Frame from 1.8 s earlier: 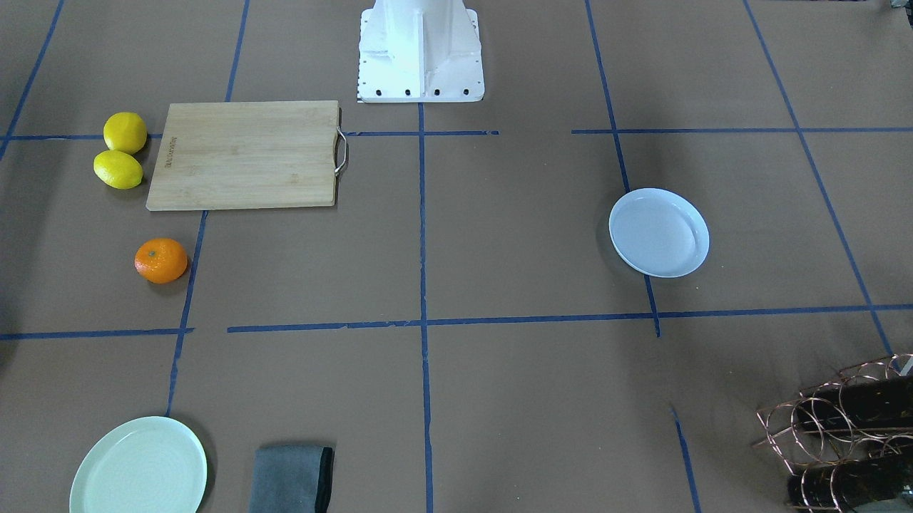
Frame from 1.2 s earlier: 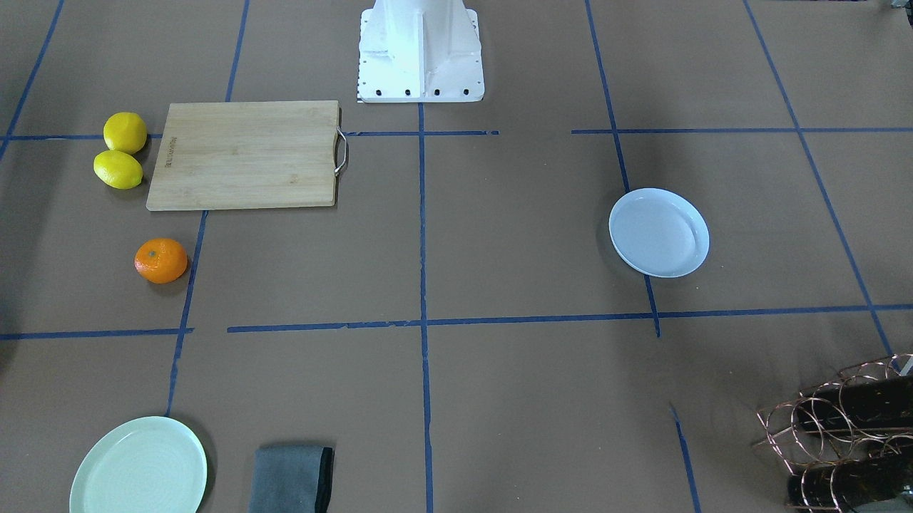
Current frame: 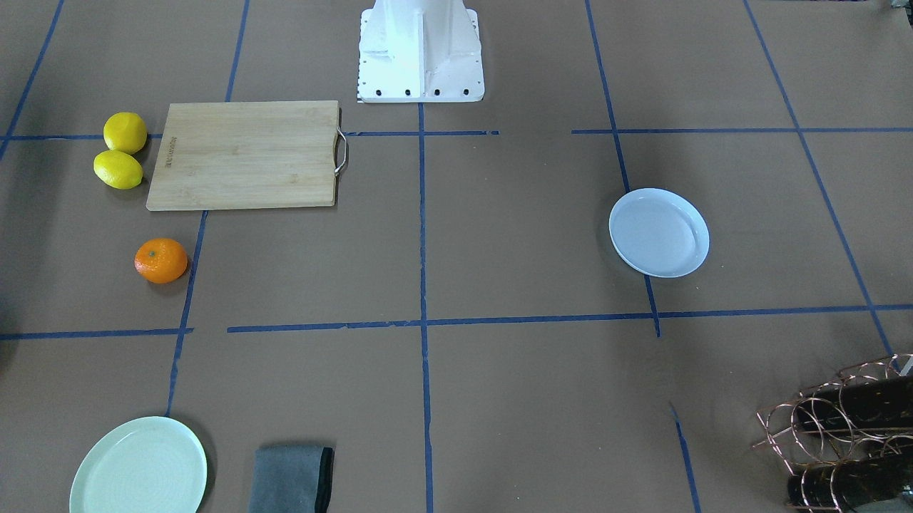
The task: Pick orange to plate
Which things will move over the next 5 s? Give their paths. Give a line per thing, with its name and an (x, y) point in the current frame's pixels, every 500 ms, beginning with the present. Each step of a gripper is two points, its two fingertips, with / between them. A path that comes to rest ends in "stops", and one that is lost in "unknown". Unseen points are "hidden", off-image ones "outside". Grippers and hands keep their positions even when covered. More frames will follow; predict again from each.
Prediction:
light blue plate: (659, 232) (659, 232) (659, 232) (659, 232) (659, 232) (639, 232) (605, 230) (552, 233) (468, 245) (419, 251) (419, 252)
robot's left gripper: outside (855, 244)/(799, 224) (760, 248)/(726, 242) (733, 245)/(702, 241) (717, 243)/(690, 238) (702, 241)/(693, 240) (673, 233)/(672, 232) (586, 248)/(585, 247) (476, 248)/(475, 248) (467, 255)/(466, 255) (478, 256)/(457, 252)

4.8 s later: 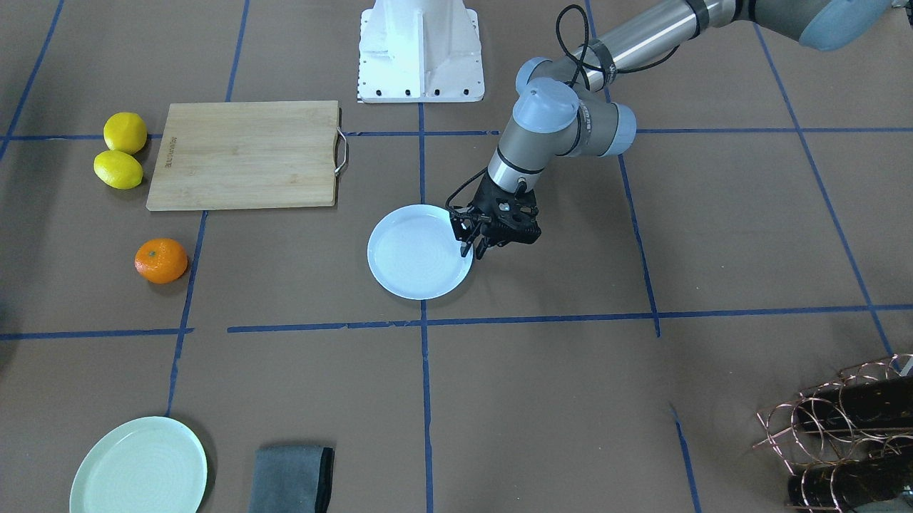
orange: (161, 261) (161, 261) (161, 261) (161, 261) (161, 261) (161, 261) (161, 261) (161, 261) (170, 260) (180, 258) (266, 254)
robot's left gripper: (468, 255)/(465, 255) (520, 252)/(475, 241) (719, 244)/(657, 222) outside/(901, 208) outside outside stops
robot's right gripper: outside outside outside outside (21, 230)/outside (142, 247)/(81, 261) (177, 258)/(118, 269) (186, 262)/(129, 273) (190, 264)/(134, 273) (201, 262)/(154, 272) (298, 252)/(252, 259)

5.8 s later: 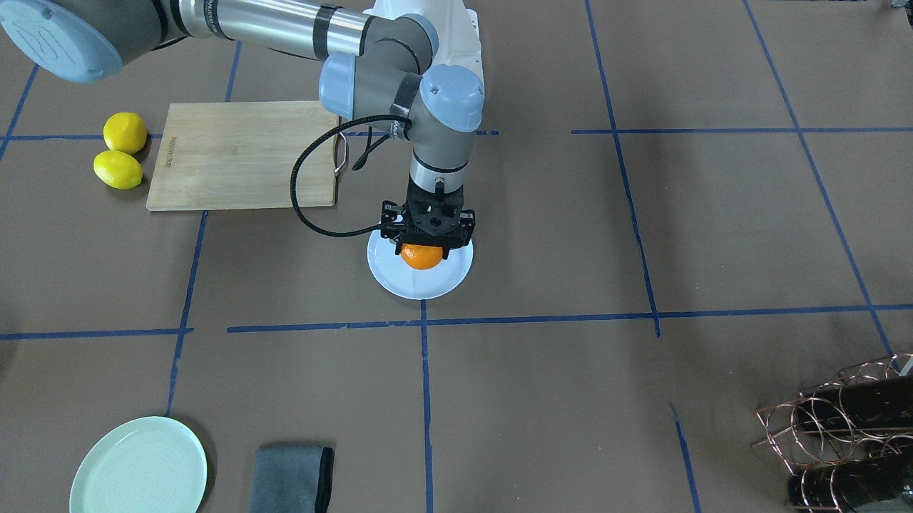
robot's right gripper: (441, 256)/(399, 253) (439, 256)/(399, 252) (445, 255)/(397, 250) (435, 260)/(380, 258) (265, 285)/(197, 298) outside outside outside outside stops

